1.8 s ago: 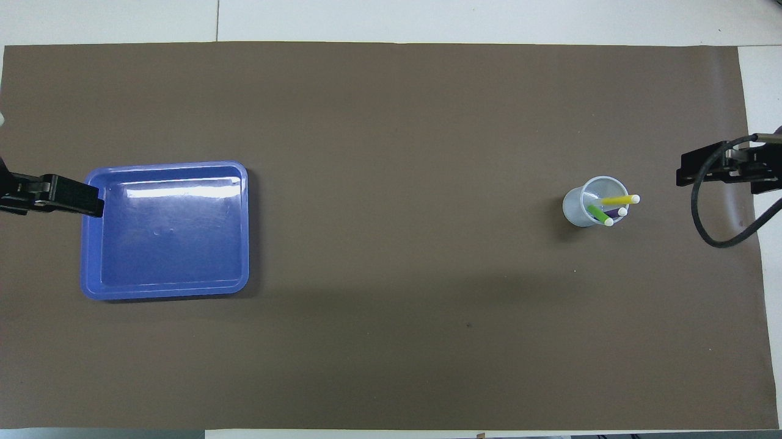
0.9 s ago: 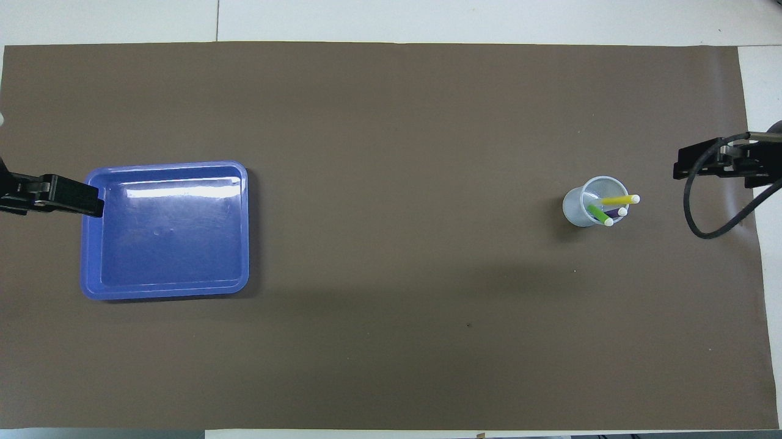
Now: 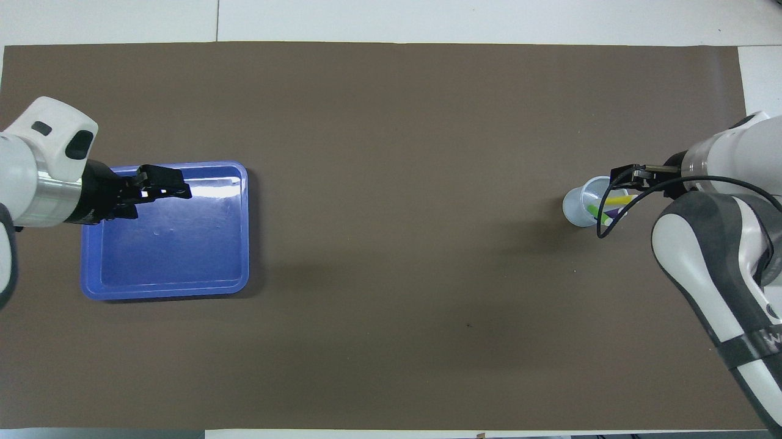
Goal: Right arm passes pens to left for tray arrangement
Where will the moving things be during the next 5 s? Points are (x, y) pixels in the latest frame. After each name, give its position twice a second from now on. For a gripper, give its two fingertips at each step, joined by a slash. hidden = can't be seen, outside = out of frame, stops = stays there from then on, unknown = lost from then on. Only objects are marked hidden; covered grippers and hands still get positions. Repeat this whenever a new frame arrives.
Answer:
yellow pen: (610, 201) (610, 201) (613, 198) (628, 183) (606, 174) (508, 161) (411, 165) (365, 180) (357, 185) stops
robot's left gripper: (187, 190)/(138, 210) (241, 163)/(222, 208) (230, 136)/(244, 187) (225, 126)/(244, 178) (233, 107)/(255, 162) (272, 110)/(285, 172) (301, 113)/(308, 177) (336, 119)/(340, 184) (336, 139)/(335, 204) (337, 130)/(334, 195) (347, 144)/(344, 205)
robot's right gripper: (668, 191)/(618, 184) (650, 197)/(616, 192) (638, 193)/(629, 192) (672, 172)/(662, 171) (646, 166)/(637, 162) (533, 156)/(527, 147) (442, 164)/(437, 153) (396, 183)/(391, 171) (389, 188)/(384, 176) stops

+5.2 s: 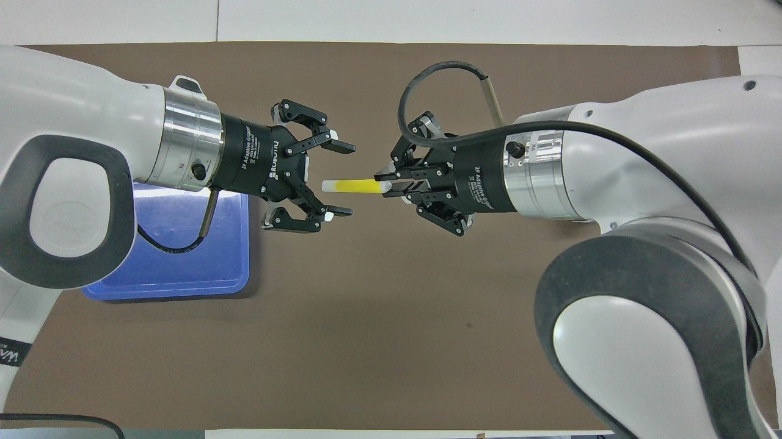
yellow pen: (357, 185) (357, 185) (357, 185) (358, 186) (358, 185) (328, 181) (263, 200) (210, 209) (190, 213) (193, 214) (199, 215)
robot's left gripper: (348, 150)/(345, 208) (355, 164)/(353, 206) (358, 174)/(357, 199) (358, 180)/(357, 193) (358, 179)/(357, 193) (336, 171)/(334, 184) (266, 190)/(260, 200) (192, 202)/(184, 206) (192, 209)/(184, 210) (195, 210)/(187, 211) (207, 212)/(199, 212)
robot's right gripper: (389, 188)/(383, 176) (389, 187)/(383, 176) (389, 187)/(383, 176) (390, 186)/(384, 175) (400, 195)/(385, 164) (474, 199)/(436, 145) (569, 199)/(517, 166) (687, 188)/(628, 175) (756, 191)/(691, 182) (772, 190)/(703, 184) (767, 192)/(698, 187)

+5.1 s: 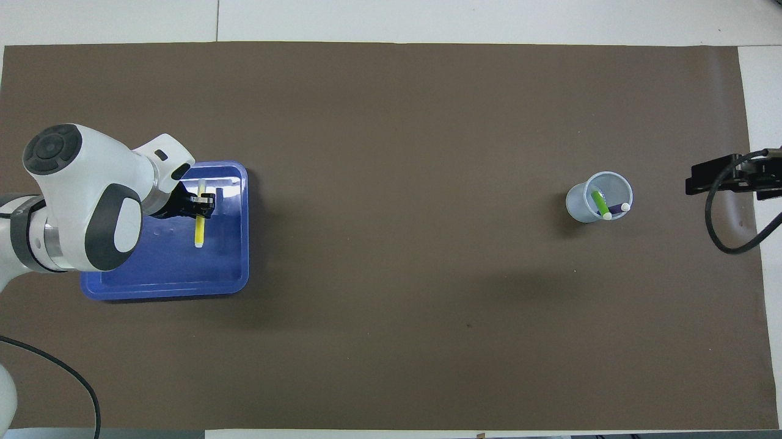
robot's left gripper: (207, 212)/(199, 212) (212, 213)/(190, 214) (218, 210)/(176, 214) (212, 194)/(174, 212) (176, 146)/(161, 186) (157, 120)/(155, 167) (145, 72)/(155, 128) (182, 68)/(190, 128) (199, 91)/(204, 148) (199, 93)/(204, 150) (213, 94)/(217, 153)
robot's right gripper: (766, 192)/(697, 187) (762, 192)/(693, 188) (761, 192)/(692, 188) (762, 191)/(693, 187) (763, 191)/(694, 186) (754, 192)/(687, 188) (708, 199)/(649, 196) (666, 204)/(618, 201) (641, 205)/(621, 204) (632, 200)/(623, 200) (661, 195)/(650, 195)

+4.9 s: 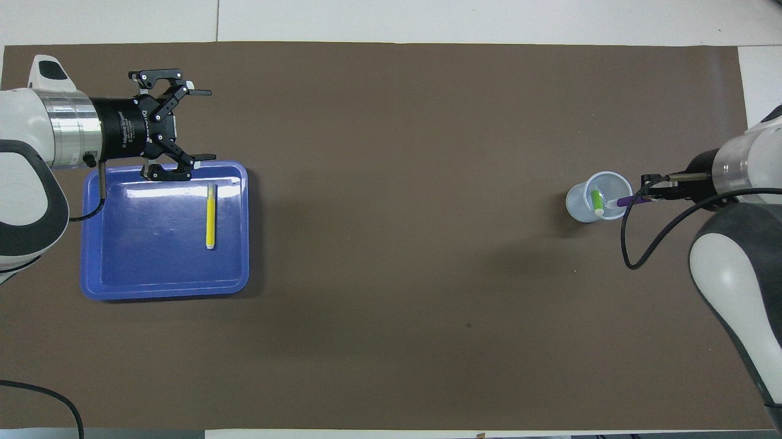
purple pen: (628, 201) (551, 190) (445, 167) (373, 168) (336, 186) (320, 198) (319, 200) (319, 200) (319, 199) (320, 199) (301, 196)
robot's left gripper: (206, 93)/(211, 152) (239, 98)/(242, 161) (272, 113)/(264, 181) (287, 115)/(281, 187) (308, 123)/(304, 193) (322, 142)/(315, 209) (324, 162)/(316, 216) (324, 175)/(319, 210) (323, 192)/(321, 204) (320, 193)/(318, 206) (308, 186)/(306, 199)
robot's right gripper: (661, 193)/(650, 193) (594, 189)/(585, 185) (475, 165)/(469, 156) (403, 164)/(397, 153) (360, 191)/(353, 180) (352, 198)/(344, 188) (352, 198)/(344, 188) (353, 198)/(345, 188) (353, 198)/(345, 188) (352, 201)/(342, 188) (422, 209)/(376, 168)

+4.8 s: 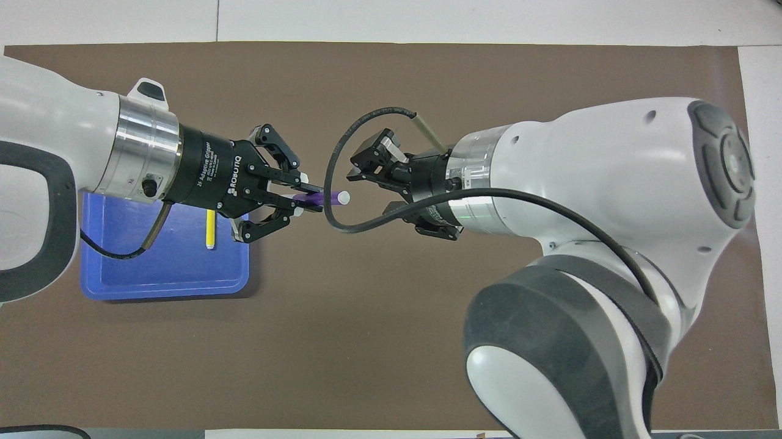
purple pen: (319, 199) (275, 194) (205, 234) (162, 233) (162, 226) (163, 227) (175, 228) stops
green pen: hidden hidden hidden hidden hidden hidden hidden (617, 182) (551, 189) (467, 198) (379, 200)
robot's left gripper: (318, 192)/(316, 205) (277, 187)/(274, 198) (207, 224)/(200, 231) (159, 229)/(151, 232) (168, 224)/(160, 225) (167, 224)/(160, 226) (174, 225)/(158, 228) (183, 221)/(140, 229) (179, 218)/(136, 227) (196, 190)/(155, 218) (231, 153)/(210, 212)
robot's right gripper: (388, 206)/(357, 174) (471, 200)/(421, 168) (564, 210)/(511, 193) (621, 212)/(578, 195) (628, 219)/(596, 203) (616, 217)/(590, 205) (608, 212)/(600, 208) (632, 203)/(623, 199) (606, 213)/(596, 212) (490, 221)/(480, 220) (408, 222)/(398, 225)

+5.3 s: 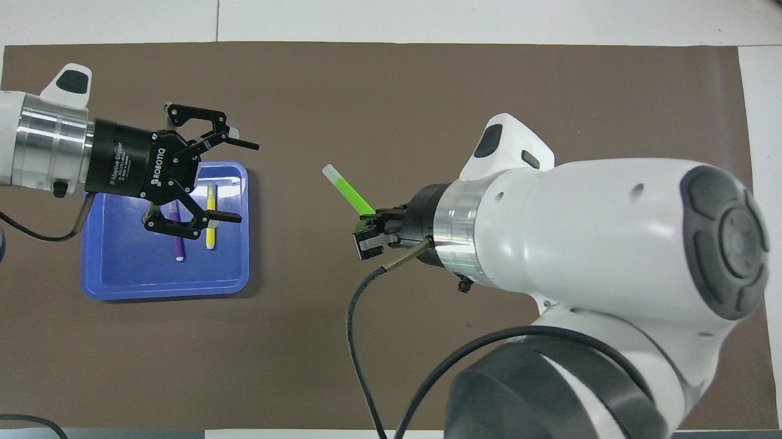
green pen: (351, 195) (310, 208) (298, 215) (298, 215) (299, 217) (301, 222) (295, 219) (282, 211) (241, 216) (151, 238) (111, 232)
robot's left gripper: (253, 147)/(238, 213) (289, 147)/(283, 214) (299, 162)/(294, 224) (303, 176)/(297, 227) (306, 195)/(301, 232) (308, 212)/(306, 226) (307, 213)/(305, 226) (300, 206)/(298, 219) (250, 203)/(247, 215) (156, 226)/(148, 232) (113, 228)/(103, 231)
robot's right gripper: (379, 217)/(368, 222) (339, 225)/(328, 231) (328, 231)/(317, 238) (328, 230)/(318, 237) (328, 230)/(318, 237) (328, 232)/(317, 239) (329, 229)/(316, 239) (384, 190)/(331, 223) (571, 120)/(505, 136) (681, 128)/(614, 132) (747, 161)/(679, 157)

